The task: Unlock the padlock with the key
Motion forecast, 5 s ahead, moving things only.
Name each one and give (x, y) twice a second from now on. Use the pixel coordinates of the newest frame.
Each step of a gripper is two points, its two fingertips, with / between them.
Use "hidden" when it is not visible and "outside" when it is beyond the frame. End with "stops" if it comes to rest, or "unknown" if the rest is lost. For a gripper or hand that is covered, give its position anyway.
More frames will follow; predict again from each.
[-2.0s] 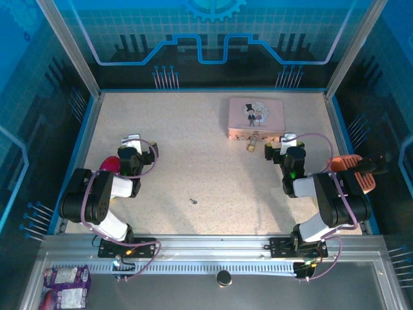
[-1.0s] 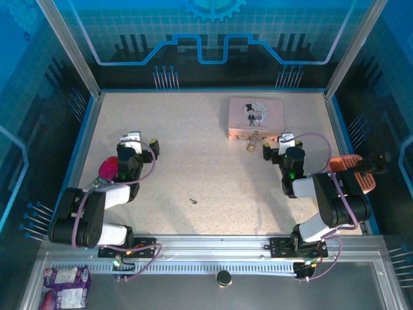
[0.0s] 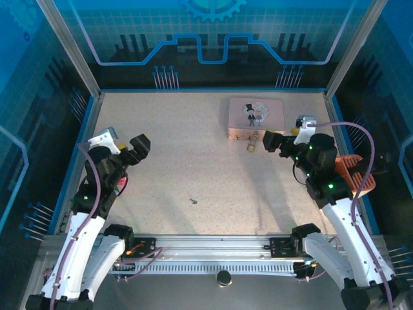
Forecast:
robot's left gripper: (125, 145)/(144, 136) (169, 168)/(188, 167) (168, 170)/(188, 171) (158, 171)/(178, 172) (153, 168)/(174, 170) (149, 171)/(171, 171) (146, 172)/(167, 172) (145, 173)/(167, 172) (146, 173)/(167, 172) (146, 173)/(167, 172) (148, 170)/(169, 170)
robot's right gripper: (268, 130)/(291, 130) (227, 165)/(248, 159) (203, 192)/(221, 190) (196, 199)/(207, 200) (191, 199)/(198, 200) (191, 200)/(198, 201) (192, 201)/(199, 202) (195, 202)/(199, 203) (196, 202)/(200, 203) (195, 205)/(200, 205) (196, 207)/(197, 207)

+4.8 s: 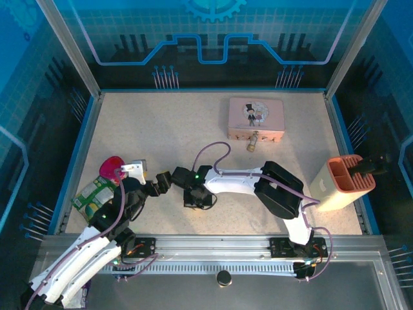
robot's left gripper: (146, 172)/(168, 171) (150, 171)/(170, 170) (153, 172)/(173, 170) (167, 173)/(185, 175) (194, 168)/(207, 181) (212, 165)/(217, 178) (217, 170)/(219, 177) stops
robot's right gripper: (195, 206)/(197, 206) (202, 207)/(202, 207) (203, 198)/(204, 198) (208, 190)/(208, 190) (218, 165)/(218, 165) stops

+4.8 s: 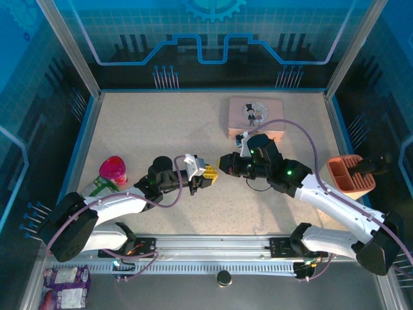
small silver key: (217, 170) (217, 170) (218, 171) (218, 172) (218, 172) (217, 176) (217, 180) (217, 180) (219, 177) (222, 174) (218, 168)
robot's left gripper: (217, 172)/(218, 175) (217, 172)/(218, 176) (218, 174)/(218, 175) (216, 164)/(216, 164) (214, 170)/(214, 170) (213, 181)/(213, 181) (214, 184)/(214, 184) (214, 184)/(214, 184) (214, 185)/(214, 185) (213, 178)/(214, 184) (206, 165)/(211, 175)
robot's right gripper: (218, 163)/(218, 163) (218, 164)/(218, 164) (219, 164)/(220, 164) (237, 156)/(246, 155) (232, 171)/(240, 164) (220, 179)/(223, 172) (219, 182)/(220, 178) (219, 183)/(220, 179) (221, 182)/(222, 181) (224, 178)/(224, 178) (221, 169)/(222, 168)

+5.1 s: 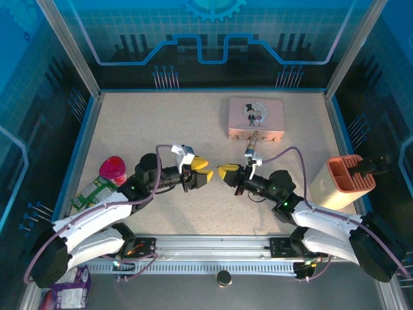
small silver key: (217, 167) (217, 167) (215, 167) (214, 167) (214, 170) (213, 172) (212, 173) (242, 168) (271, 163) (288, 162) (288, 167)
robot's left gripper: (208, 163)/(213, 172) (212, 162)/(214, 168) (213, 166)/(214, 168) (212, 168)/(212, 168) (211, 171)/(211, 171) (212, 173)/(212, 173) (212, 175)/(212, 175) (199, 149)/(206, 157) (237, 145)/(247, 150) (244, 142)/(259, 146) (244, 145)/(258, 148)
robot's right gripper: (220, 169)/(220, 168) (220, 169)/(220, 169) (217, 169)/(217, 168) (217, 170)/(217, 169) (216, 172)/(218, 168) (215, 175)/(217, 172) (215, 174)/(215, 174) (234, 163)/(234, 163) (278, 156)/(278, 156) (293, 164)/(293, 164) (294, 170)/(295, 170)

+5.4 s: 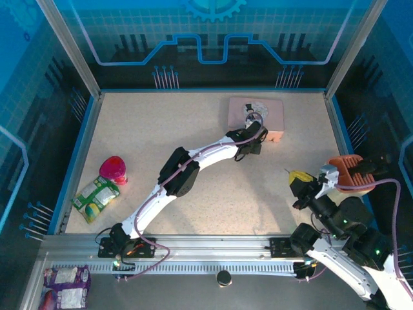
small silver key: (288, 171) (270, 172) (256, 176) (250, 177) (252, 177) (250, 181) (246, 186) (242, 188) (239, 190) (236, 191) (234, 192)
brass padlock: hidden hidden hidden hidden hidden (211, 182) (211, 182) (214, 183) (217, 183) (220, 182) (221, 182)
pink tin box: (256, 119) (242, 123) (223, 138) (213, 150) (215, 155) stops
robot's left gripper: (248, 144)/(254, 145) (228, 145)/(233, 146) (198, 157)/(203, 157) (203, 180)/(209, 181) (207, 185)/(220, 187) (203, 183)/(216, 185) (209, 183)/(218, 183) (213, 184)/(216, 183) (215, 183)/(216, 183) (218, 181)/(218, 181) (220, 180)/(220, 180)
robot's right gripper: (291, 171)/(292, 171) (273, 172)/(273, 172) (254, 177)/(254, 177) (252, 177)/(253, 177) (255, 177)/(255, 177) (253, 181)/(253, 181) (248, 186)/(249, 186) (245, 188)/(245, 188) (240, 193)/(240, 193) (242, 192)/(242, 193) (237, 189)/(237, 189)

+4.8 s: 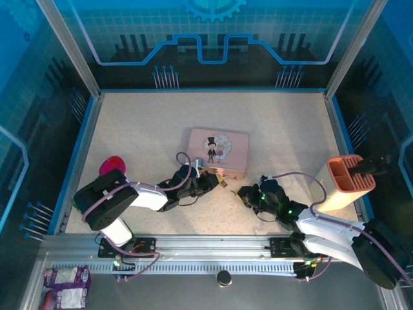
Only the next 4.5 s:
robot's left gripper: (220, 180)/(220, 180) (221, 179)/(221, 179) (216, 183)/(216, 183) (210, 185)/(214, 184) (211, 185)/(221, 186) (212, 187)/(216, 187) (212, 189)/(215, 189) (217, 186)/(219, 185) (220, 179)/(221, 178) (224, 180)/(225, 178)

